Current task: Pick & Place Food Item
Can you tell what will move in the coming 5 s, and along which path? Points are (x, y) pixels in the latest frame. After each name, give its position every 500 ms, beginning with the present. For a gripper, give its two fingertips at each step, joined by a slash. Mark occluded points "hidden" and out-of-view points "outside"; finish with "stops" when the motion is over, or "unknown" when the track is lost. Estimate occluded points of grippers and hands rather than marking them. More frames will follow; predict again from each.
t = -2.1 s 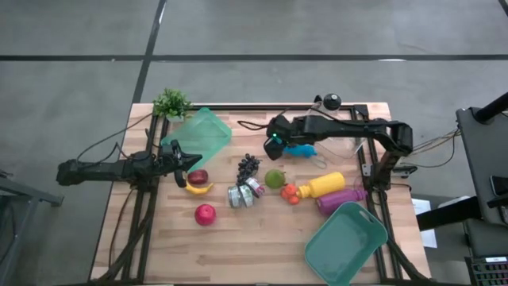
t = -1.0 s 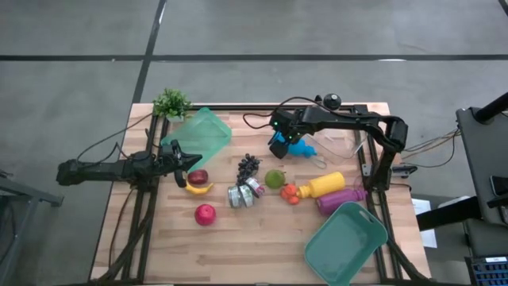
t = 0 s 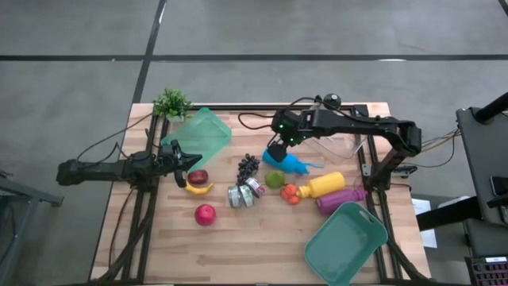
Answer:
blue bottle: (284, 160) (287, 158) (291, 151) (294, 146) (295, 145) (292, 148) (291, 149) (292, 149) (294, 146) (296, 143) (288, 150)
robot's right gripper: (271, 148)/(280, 138) (272, 150)/(280, 139) (272, 150)/(281, 140) (274, 155)/(283, 145) (298, 161)/(306, 149) (307, 168)/(315, 156) (305, 170)/(313, 158) (306, 166)/(313, 154) (305, 167)/(313, 155) (306, 166)/(312, 156) (308, 163)/(310, 160)

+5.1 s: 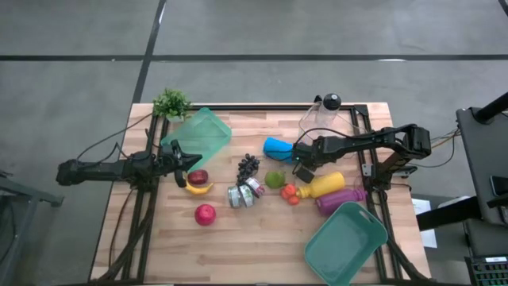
blue bottle: (287, 152) (288, 150) (289, 149) (296, 153) (306, 160) (305, 161) (306, 160) (314, 153) (321, 147) (330, 143) (337, 142)
robot's right gripper: (308, 162)/(309, 160) (307, 162)/(309, 160) (309, 159)/(311, 156) (318, 159)/(320, 156) (324, 164)/(326, 161) (324, 165)/(326, 162) (325, 164)/(327, 161) (330, 161)/(332, 158) (340, 158)/(343, 157) (349, 155)/(352, 154) (352, 156)/(355, 155)

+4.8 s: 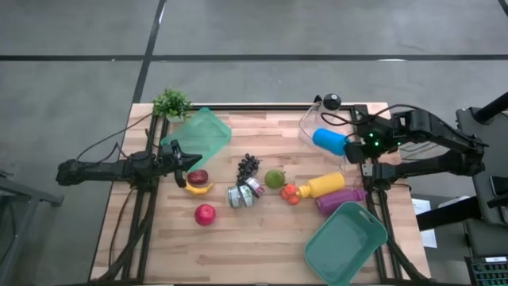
blue bottle: (335, 143) (339, 141) (343, 141) (347, 142) (350, 141) (350, 138) (352, 134) stops
robot's right gripper: (352, 157)/(355, 156) (352, 154)/(355, 155) (353, 155)/(356, 156) (355, 158)/(358, 159) (355, 160)/(359, 162) (356, 154)/(359, 156) (355, 146)/(358, 148) (350, 146)/(353, 147) (350, 149)/(353, 151) (353, 143)/(356, 144) (356, 137)/(359, 138)

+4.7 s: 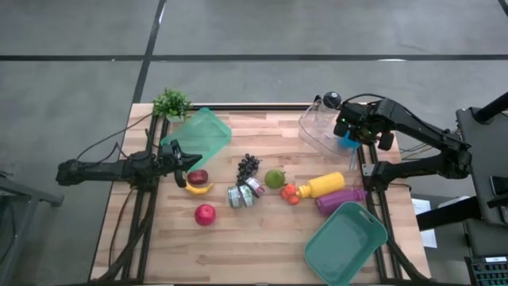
robot's right gripper: (354, 139)/(358, 140) (357, 133)/(361, 134) (357, 128)/(360, 129) (354, 131)/(358, 132) (343, 126)/(346, 126) (330, 152)/(333, 149) (310, 180)/(312, 172) (304, 201)/(304, 186) (299, 199)/(299, 183) (301, 201)/(298, 182) (302, 202)/(298, 182)

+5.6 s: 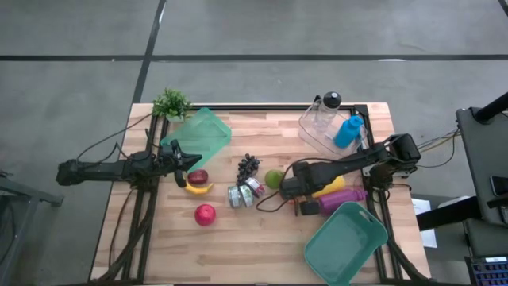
yellow bottle: (322, 185) (322, 185) (322, 185) (322, 185) (323, 186) (322, 184) (313, 172) (308, 156) (313, 145) (321, 136) (321, 125)
robot's right gripper: (302, 202)/(299, 182) (302, 205)/(297, 186) (304, 205)/(300, 185) (303, 203)/(299, 184) (302, 200)/(300, 188) (302, 197)/(300, 186) (295, 181)/(296, 169) (291, 153)/(298, 143) (301, 136)/(312, 129) (313, 126)/(325, 122) (315, 111)/(327, 109)

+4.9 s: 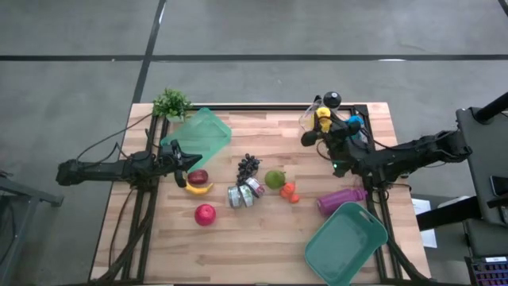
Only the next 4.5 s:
yellow bottle: (321, 126) (317, 125) (313, 125) (309, 125) (308, 128) stops
robot's right gripper: (315, 113)/(328, 110) (311, 105)/(323, 103) (306, 106)/(318, 105) (303, 111)/(315, 110) (303, 115)/(314, 114) (303, 115)/(315, 114) (302, 115)/(316, 114) (303, 112)/(319, 110) (309, 119)/(326, 113) (317, 130)/(335, 119)

